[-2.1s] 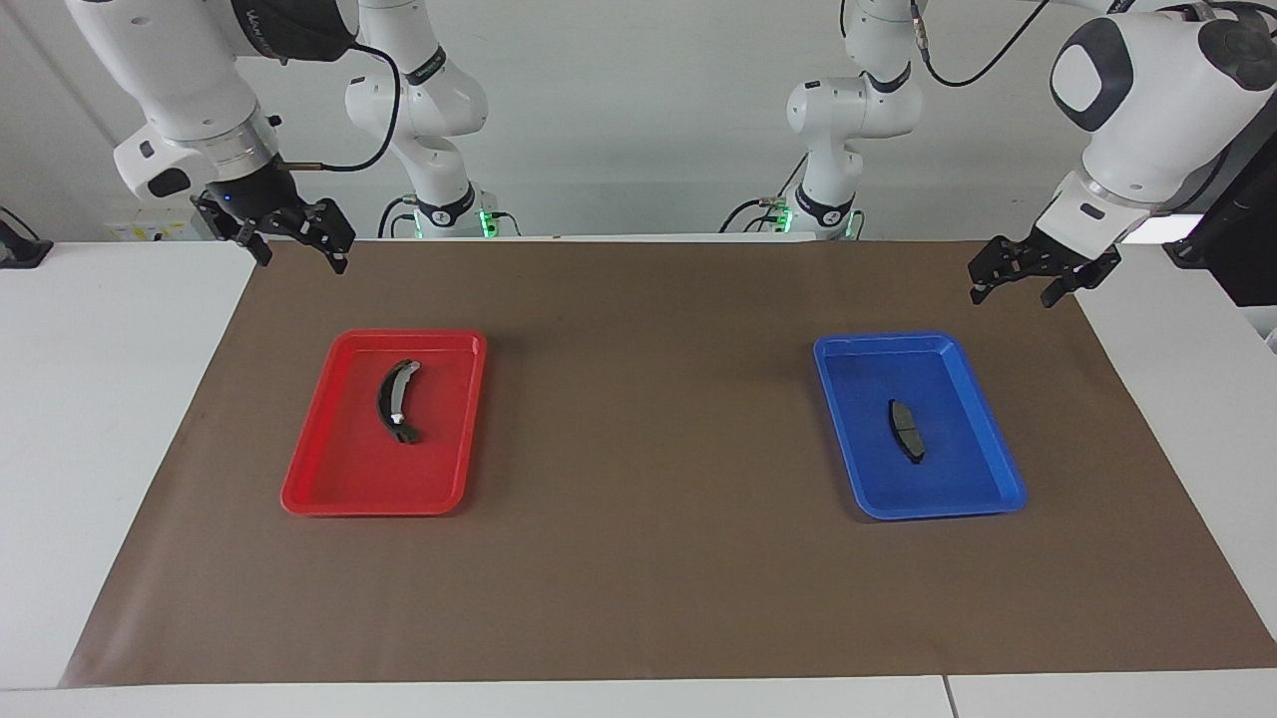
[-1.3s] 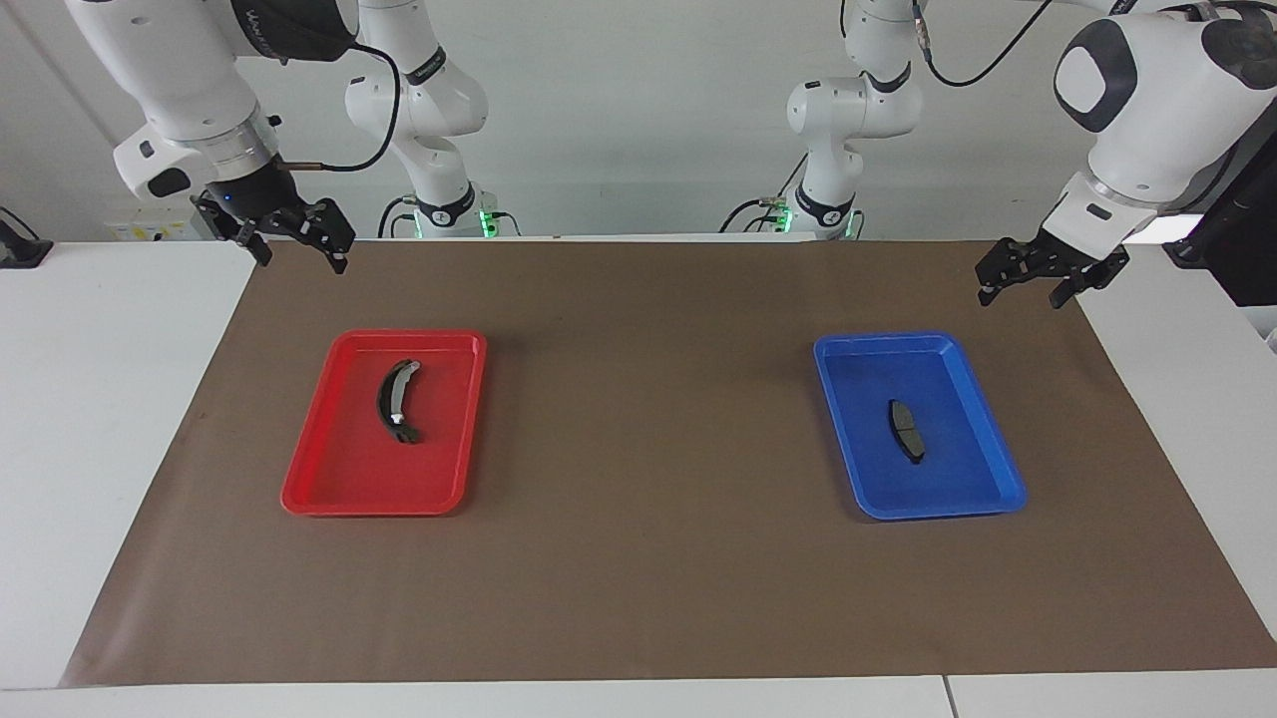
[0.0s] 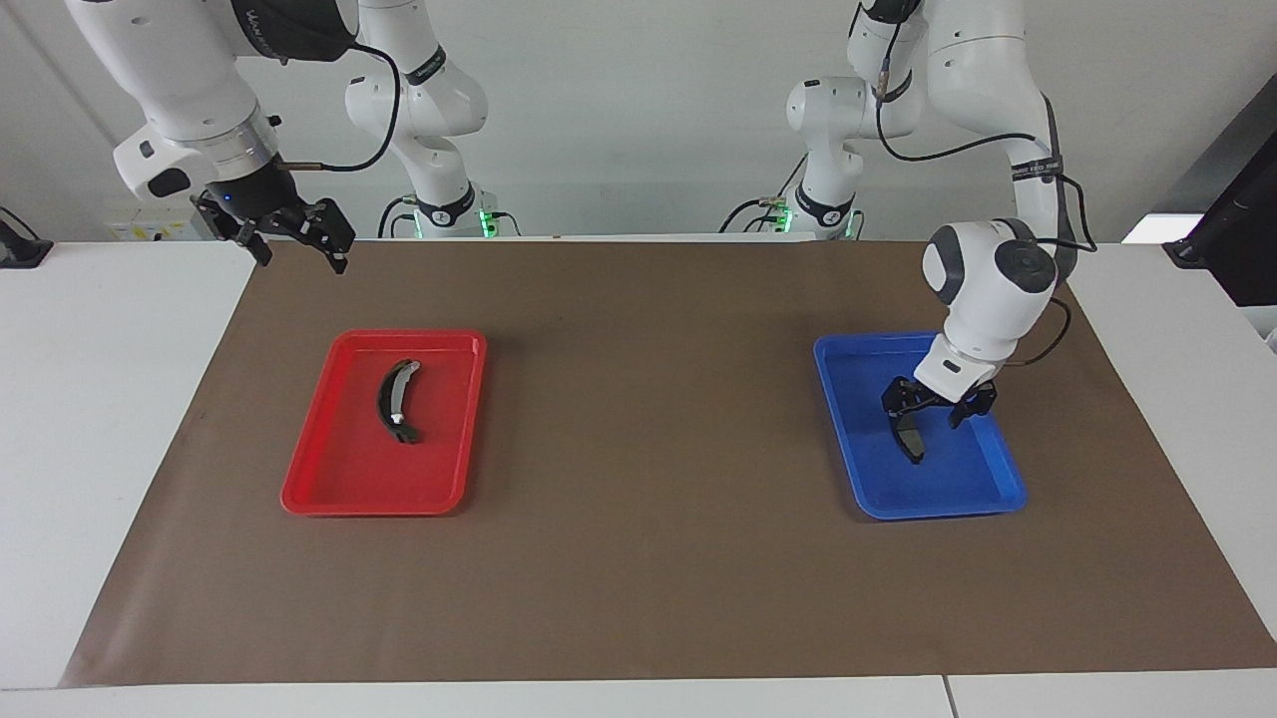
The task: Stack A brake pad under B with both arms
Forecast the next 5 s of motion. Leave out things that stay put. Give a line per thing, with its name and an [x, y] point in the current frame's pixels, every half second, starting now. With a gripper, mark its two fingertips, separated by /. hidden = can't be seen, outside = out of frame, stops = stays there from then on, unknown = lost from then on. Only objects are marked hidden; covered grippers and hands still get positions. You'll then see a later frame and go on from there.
small dark brake pad: [906, 431] [906, 431] [875, 419] [756, 406] [675, 405] [665, 410] stops
long curved brake pad: [397, 401] [397, 401] [397, 401] [397, 401] [397, 401] [397, 401] [397, 400] [415, 398] [524, 397] [608, 405] [649, 408]
robot's left gripper: [900, 422]/[954, 422] [894, 431]/[935, 431] [894, 417]/[916, 417] [724, 399]/[746, 399] [650, 410]/[671, 411] [716, 387]/[772, 383] [881, 332]/[941, 330] [977, 274]/[1042, 270] [986, 266]/[1051, 261] stops
robot's right gripper: [267, 260]/[337, 267] [267, 261]/[338, 269] [272, 271]/[342, 277] [309, 323]/[373, 322] [343, 393]/[400, 385] [356, 409]/[410, 400] [375, 413]/[403, 408] [390, 411]/[415, 407] [506, 398]/[532, 396] [599, 414]/[624, 413] [629, 414]/[654, 414]

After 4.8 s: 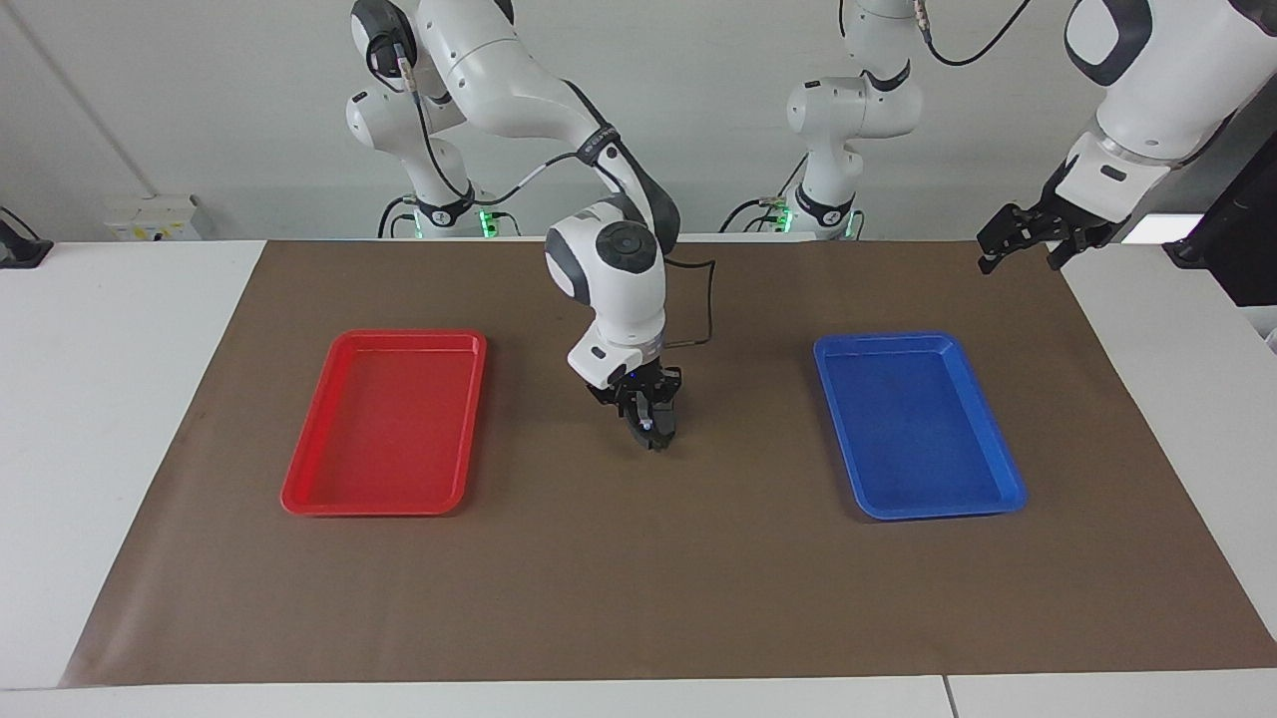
robot's right gripper: [623, 414]/[648, 414] [634, 415]/[658, 414] [639, 414]/[663, 413] [637, 416]/[661, 415] [638, 416]/[661, 415] [624, 414]/[677, 411] [567, 413]/[625, 417] [406, 370]/[471, 381] [292, 307]/[360, 317] [261, 265]/[333, 274] [281, 265]/[352, 271]

